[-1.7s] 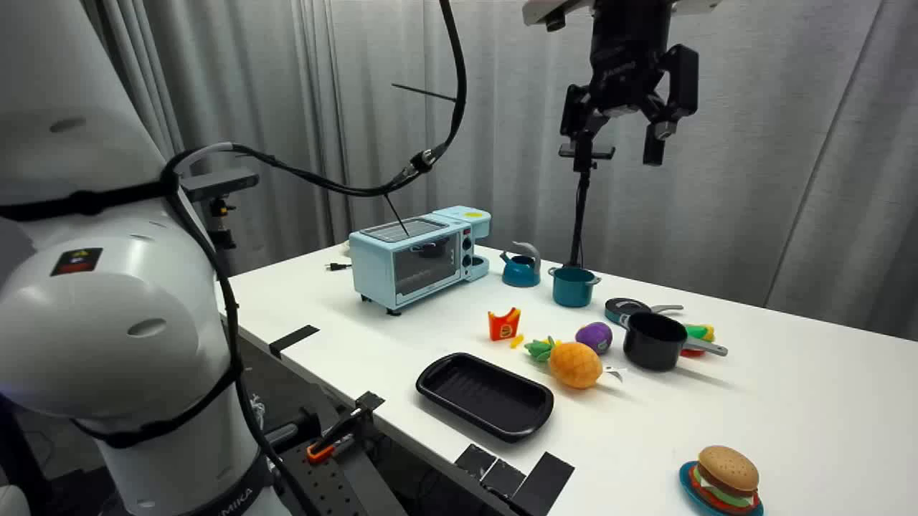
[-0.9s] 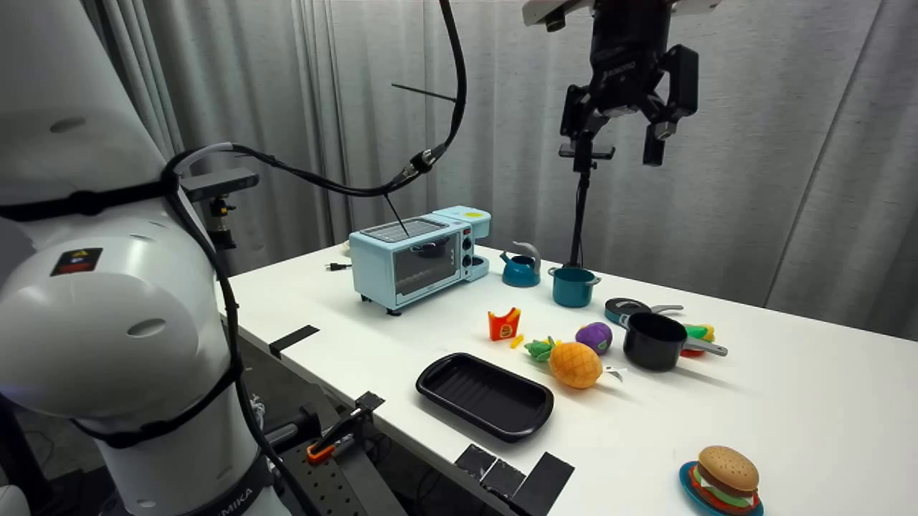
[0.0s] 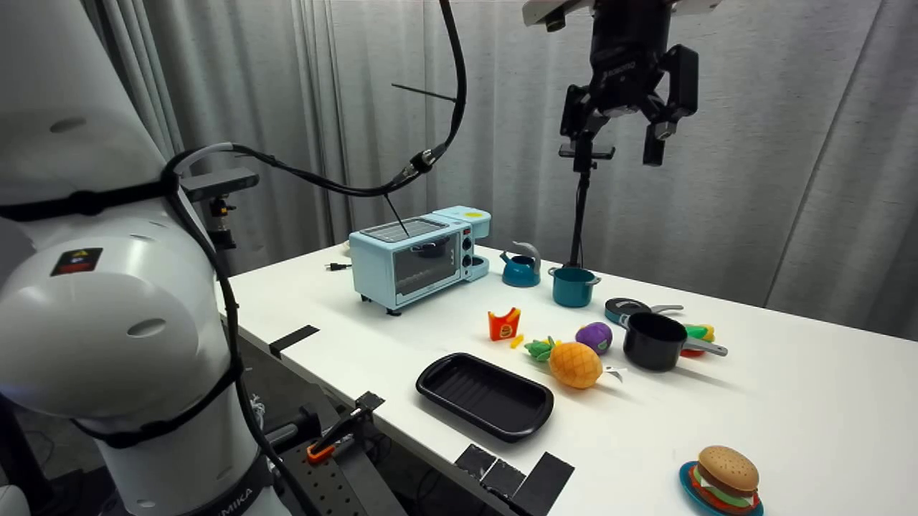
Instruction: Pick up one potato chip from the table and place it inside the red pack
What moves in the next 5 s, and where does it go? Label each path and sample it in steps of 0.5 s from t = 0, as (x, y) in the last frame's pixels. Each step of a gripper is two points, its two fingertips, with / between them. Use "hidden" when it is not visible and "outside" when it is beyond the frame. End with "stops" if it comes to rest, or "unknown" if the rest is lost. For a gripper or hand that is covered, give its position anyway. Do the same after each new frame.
gripper: (653, 164)/(587, 173) (609, 180)/(554, 182) (582, 201)/(538, 196) (581, 213)/(543, 202) (559, 229)/(526, 216) (560, 229)/(527, 217) (559, 241)/(526, 231) (546, 270)/(516, 261) (572, 297)/(543, 288) (581, 308)/(554, 299) (556, 312)/(532, 303)

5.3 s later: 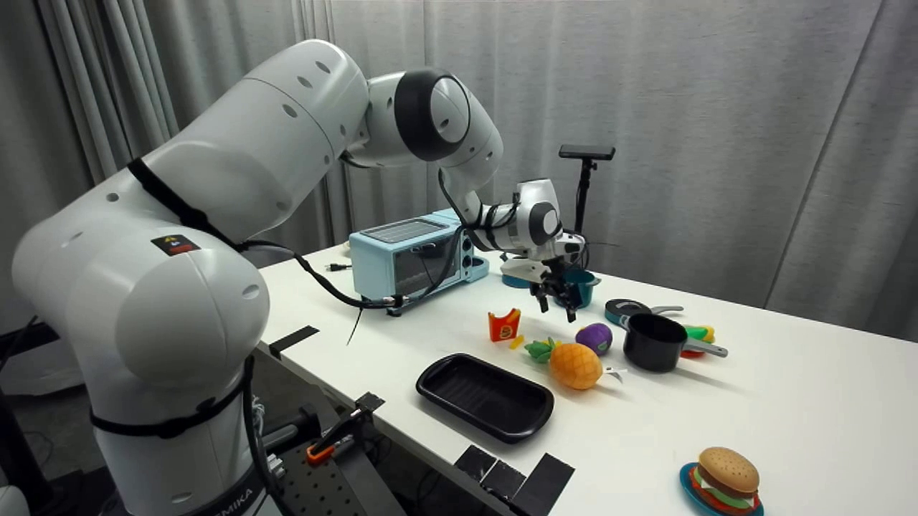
yellow toy potato chip: hidden hidden hidden (584, 331) (594, 313) (592, 290) (565, 274) (534, 277) (545, 288) (563, 295) (560, 294)
gripper: (572, 319)/(547, 311) (599, 331)/(573, 323) (599, 336)/(577, 329) (593, 336)/(585, 333) (603, 325)/(599, 324) (601, 287)/(597, 286) (571, 273)/(568, 272) (533, 276)/(529, 275) (554, 288)/(549, 286) (572, 294)/(567, 292) (571, 293)/(566, 292)

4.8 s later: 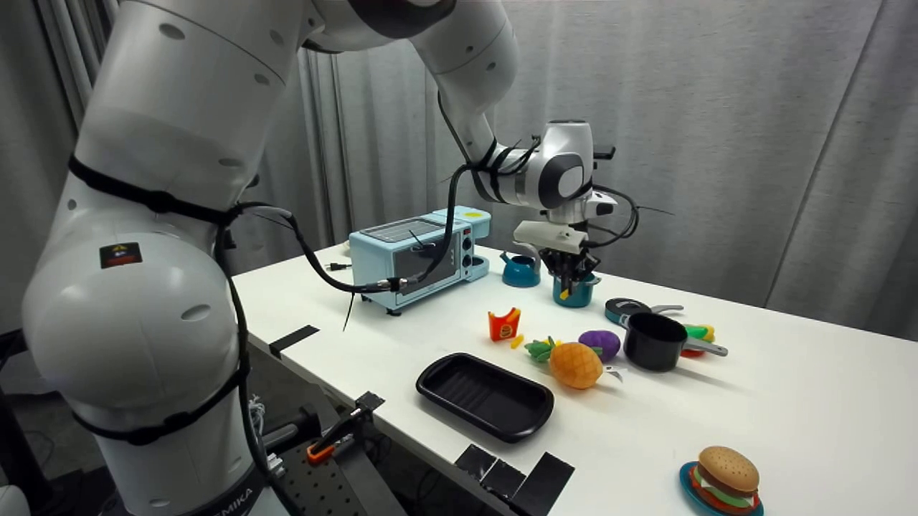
yellow toy potato chip: (565, 294) (552, 293) (540, 293) (526, 293) (513, 294) (504, 296) (499, 298) (502, 306) (502, 312) (501, 317) (501, 320)
gripper: (571, 293)/(566, 292) (571, 293)/(566, 292) (548, 292)/(543, 290) (528, 290)/(524, 288) (516, 291)/(512, 290) (510, 294)/(506, 293) (503, 295)/(498, 294) (507, 301)/(502, 300) (507, 309)/(502, 308) (507, 308)/(496, 306) (522, 310)/(492, 304)

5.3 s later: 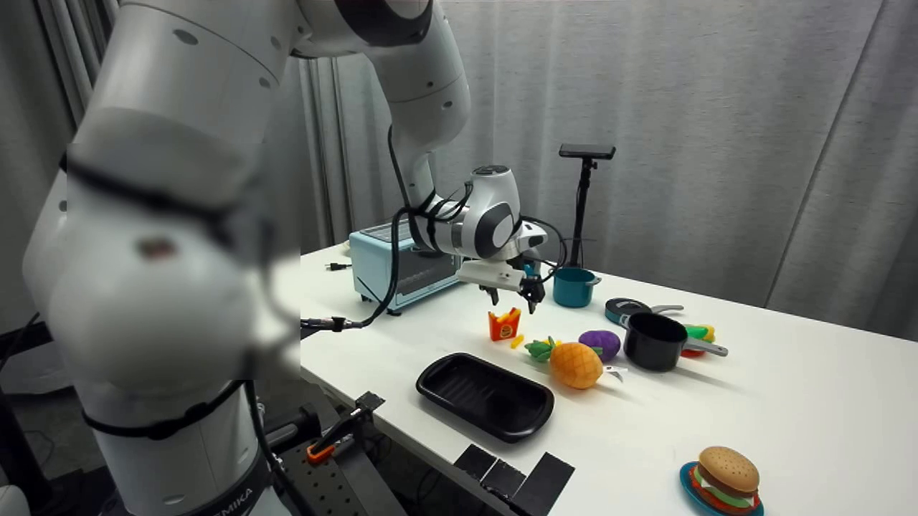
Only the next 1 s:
gripper: (531, 310)/(497, 303) (547, 308)/(513, 300) (549, 307)/(515, 298)

